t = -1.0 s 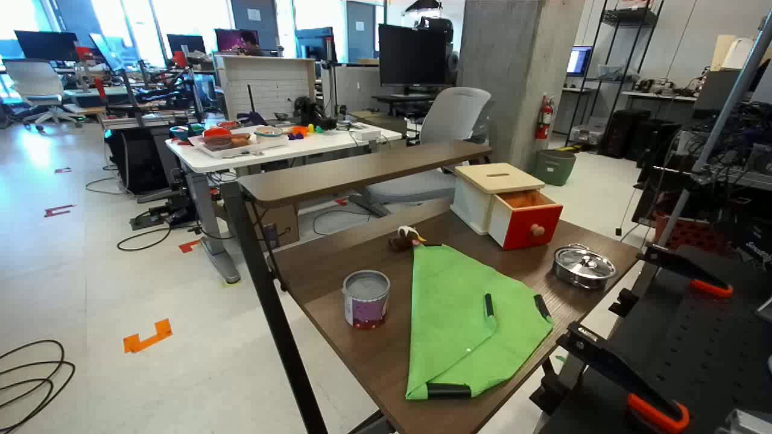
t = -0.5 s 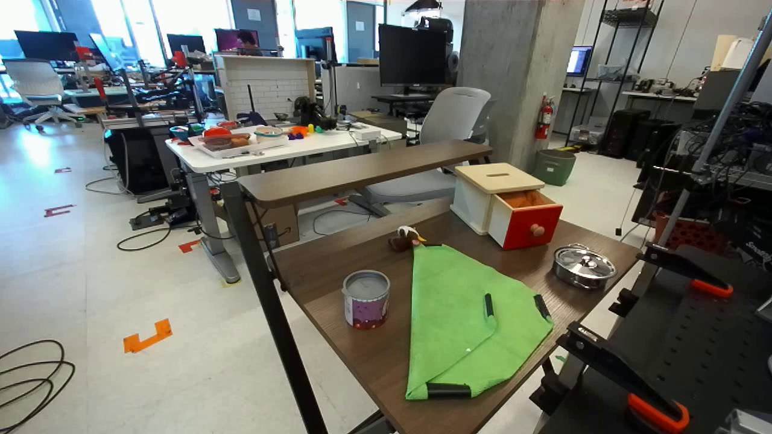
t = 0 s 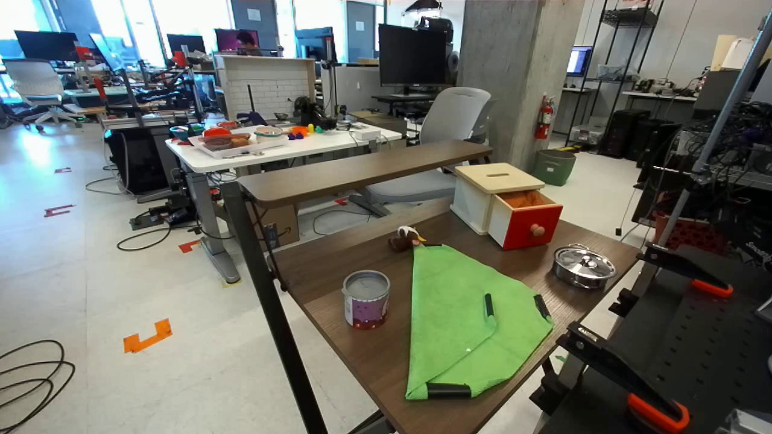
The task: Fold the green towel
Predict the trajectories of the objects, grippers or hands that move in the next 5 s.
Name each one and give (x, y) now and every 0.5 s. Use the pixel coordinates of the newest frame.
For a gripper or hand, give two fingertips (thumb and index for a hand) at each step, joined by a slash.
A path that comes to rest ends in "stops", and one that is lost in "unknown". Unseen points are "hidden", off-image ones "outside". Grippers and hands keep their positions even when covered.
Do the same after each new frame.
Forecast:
gripper: outside outside (564, 49)/(556, 51) (544, 119)/(540, 138) (545, 121)/(540, 140) (541, 167)/(538, 195) (539, 236)/(536, 280) (521, 286)/(512, 337) (488, 332)/(467, 388) (456, 363)/(429, 423) (427, 385)/(413, 411)

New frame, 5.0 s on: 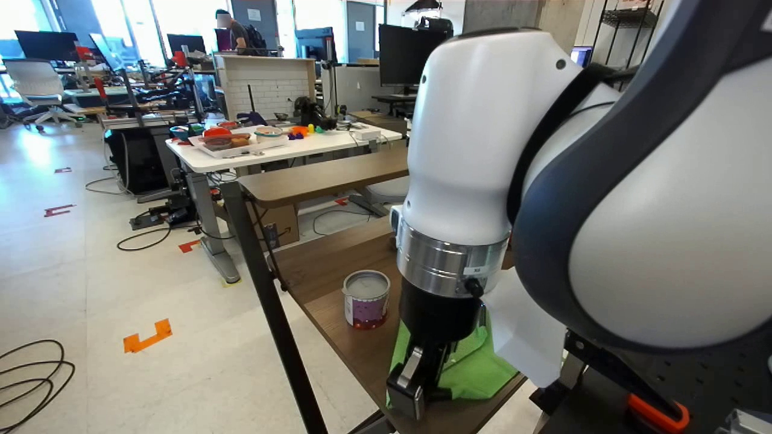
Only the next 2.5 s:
green towel: (462, 329) (456, 336) (462, 316) (456, 296) (464, 287) (480, 282)
human hand: outside outside outside (761, 178)/(739, 184) (755, 193)/(733, 200) (753, 210)/(730, 218)
gripper: (427, 385)/(413, 411) (406, 382)/(405, 384) (410, 319)/(408, 321) (438, 247)/(437, 249) (476, 247)/(475, 248) (502, 247)/(501, 248)

